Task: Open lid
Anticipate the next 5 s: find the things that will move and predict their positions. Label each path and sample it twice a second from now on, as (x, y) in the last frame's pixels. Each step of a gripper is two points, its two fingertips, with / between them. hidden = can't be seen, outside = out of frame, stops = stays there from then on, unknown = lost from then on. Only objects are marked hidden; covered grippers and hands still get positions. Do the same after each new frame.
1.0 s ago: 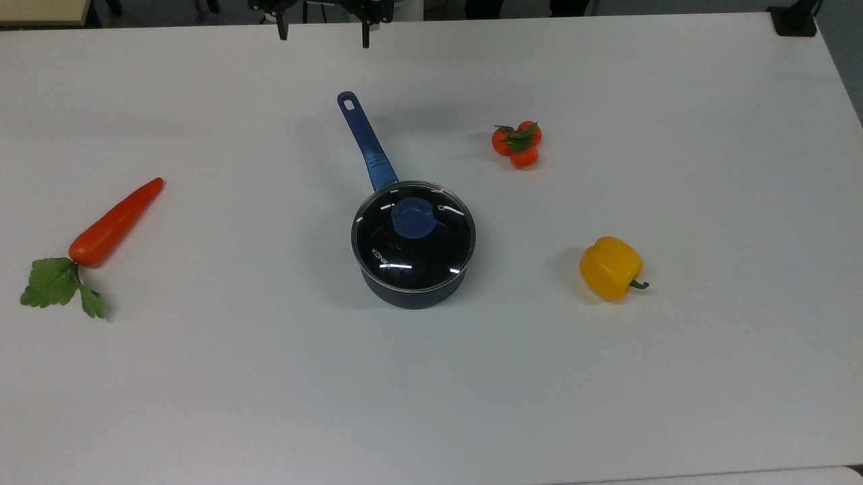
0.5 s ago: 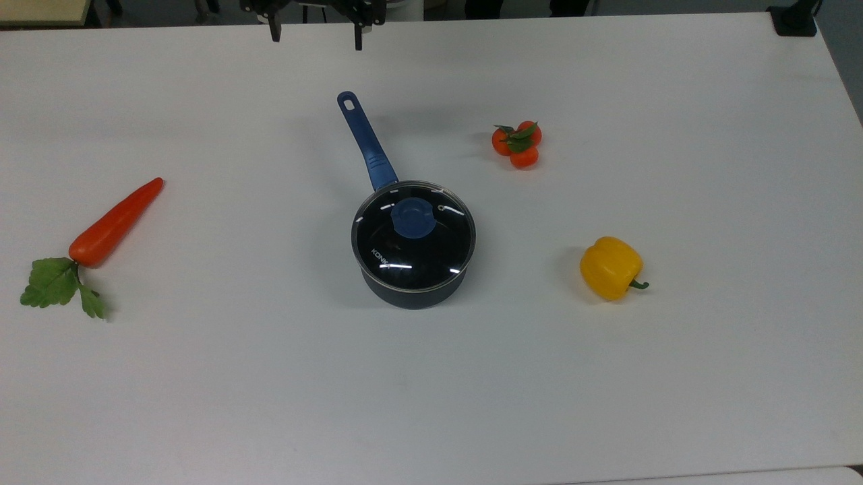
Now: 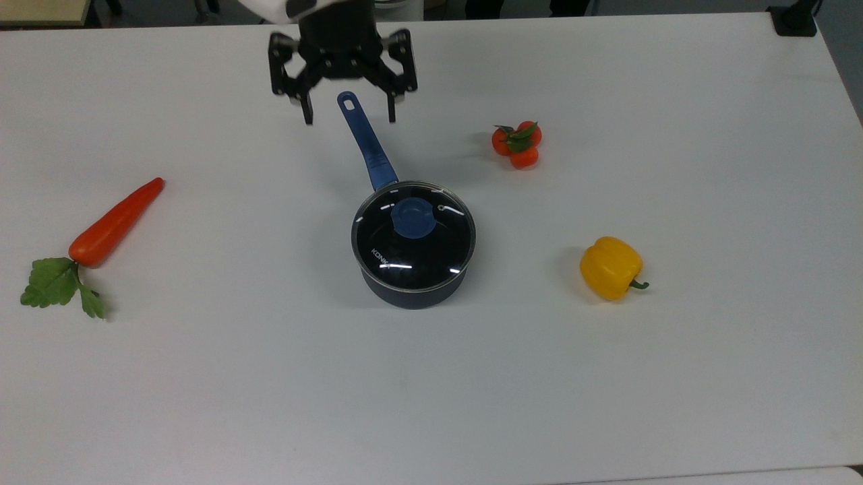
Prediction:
glass lid with blue knob: (413, 236) (413, 236) (413, 236) (413, 236) (413, 236) (412, 236) (387, 217) (334, 184) (293, 175) (278, 175) (279, 183)
gripper: (313, 120)/(388, 118) (374, 192)/(441, 178) (386, 217)/(450, 203) (390, 222)/(445, 211) (387, 223)/(439, 213) (392, 224)/(433, 216) (378, 207)/(420, 201) (284, 148)/(327, 147) (246, 147)/(284, 150) (258, 157)/(294, 160) (257, 166)/(295, 169)

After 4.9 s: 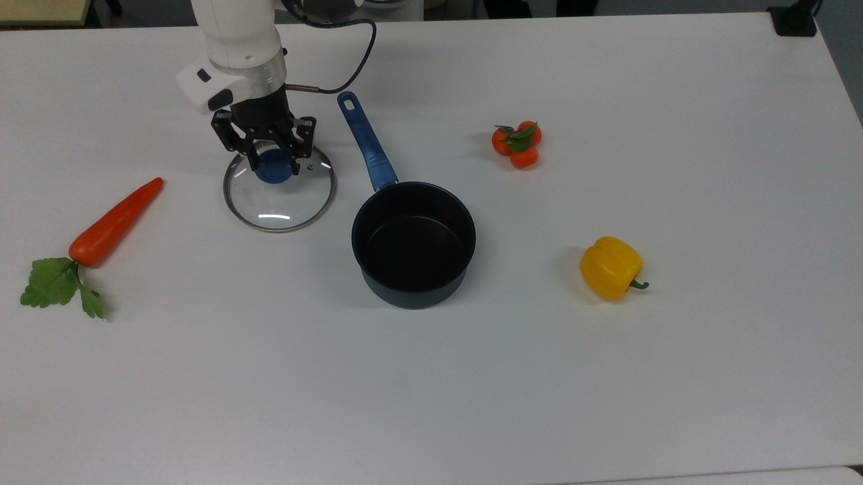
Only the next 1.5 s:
gripper: (258, 166)/(294, 169) (238, 158)/(297, 163) (235, 99)/(305, 101) (307, 3)/(382, 4)

